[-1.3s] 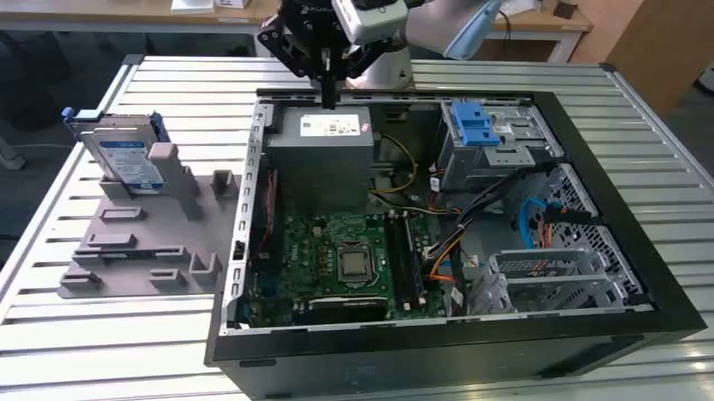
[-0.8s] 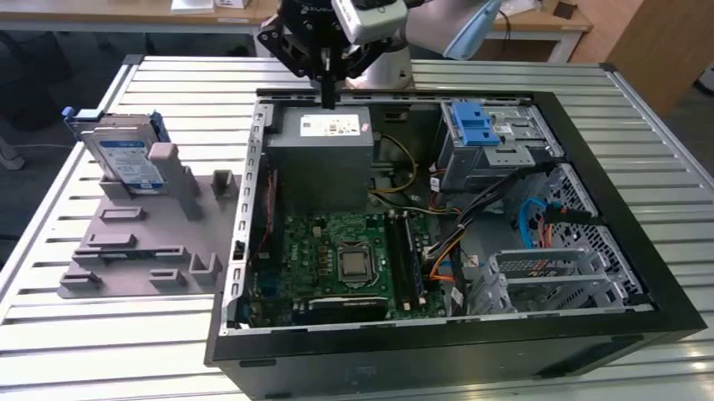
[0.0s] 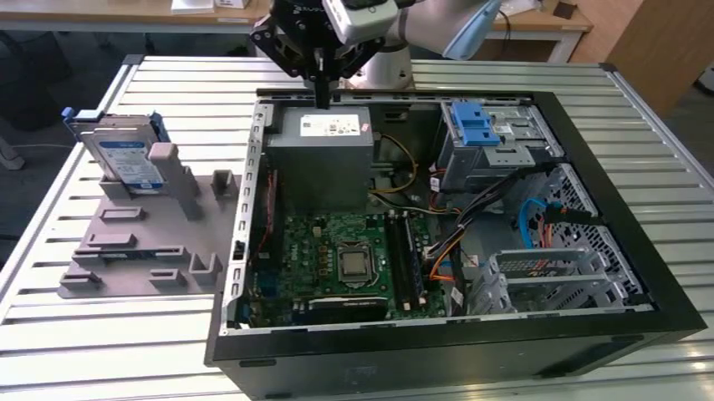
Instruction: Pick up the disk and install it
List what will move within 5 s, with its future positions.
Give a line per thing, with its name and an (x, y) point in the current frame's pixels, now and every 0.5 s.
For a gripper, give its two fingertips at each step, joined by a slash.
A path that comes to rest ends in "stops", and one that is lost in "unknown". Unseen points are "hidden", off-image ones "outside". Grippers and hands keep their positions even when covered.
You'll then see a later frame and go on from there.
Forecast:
gripper: (326, 108)/(325, 108) (320, 108)/(319, 108) (314, 108)/(313, 108) (308, 108)/(307, 108) (300, 108)/(300, 108) (291, 108)/(291, 108) (282, 108)/(281, 108) (269, 108)/(268, 108) (255, 108)/(255, 108) (240, 108)/(239, 108) (227, 109)/(226, 109)

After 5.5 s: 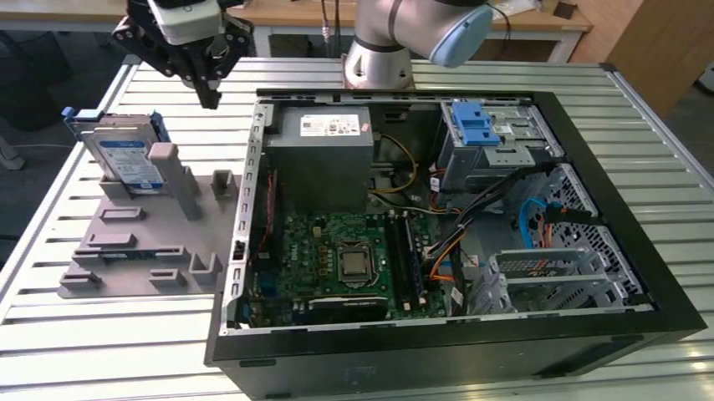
gripper: (215, 109)/(215, 109) (204, 109)/(203, 109) (196, 108)/(195, 108) (187, 107)/(187, 107) (178, 107)/(177, 107) (166, 107)/(166, 107) (154, 106)/(154, 106) (147, 105)/(146, 105) (138, 102)/(137, 102) (130, 103)/(130, 103) (122, 104)/(121, 104)

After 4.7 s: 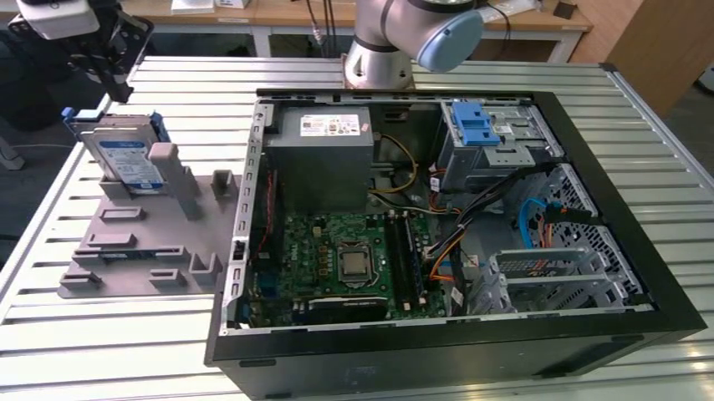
gripper: (127, 103)/(126, 103) (118, 104)/(118, 104) (111, 105)/(110, 105) (102, 105)/(102, 105) (92, 105)/(92, 105) (85, 105)/(84, 105) (80, 105)/(79, 104) stops

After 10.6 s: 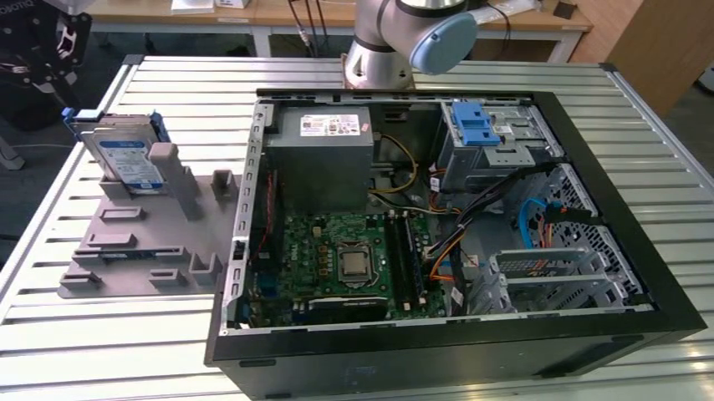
gripper: (77, 109)/(77, 110) (79, 110)/(79, 110) (80, 111)/(80, 112) (81, 112)/(80, 113) (81, 114)/(81, 114) (82, 115)/(82, 115) (87, 111)/(83, 114) (95, 103)/(84, 116) (98, 100)/(81, 122) (98, 105)/(82, 127) (101, 110)/(85, 132)

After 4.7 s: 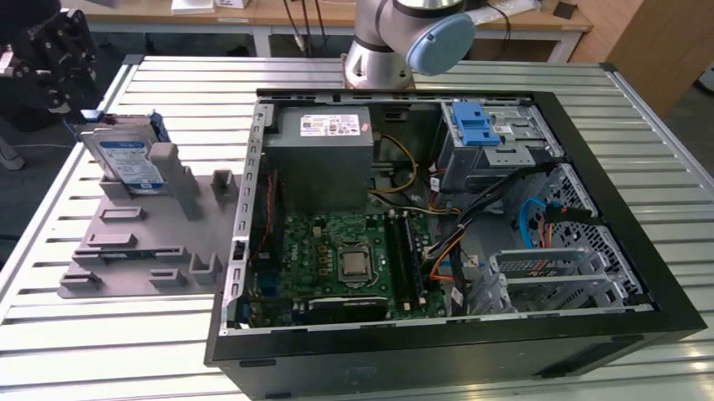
gripper: (99, 107)/(83, 129) (101, 112)/(87, 134) (102, 117)/(88, 139) (104, 122)/(91, 144) (107, 126)/(94, 148) (108, 128)/(95, 149) (109, 128)/(97, 150) (110, 130)/(98, 152) (111, 132)/(99, 154) stops

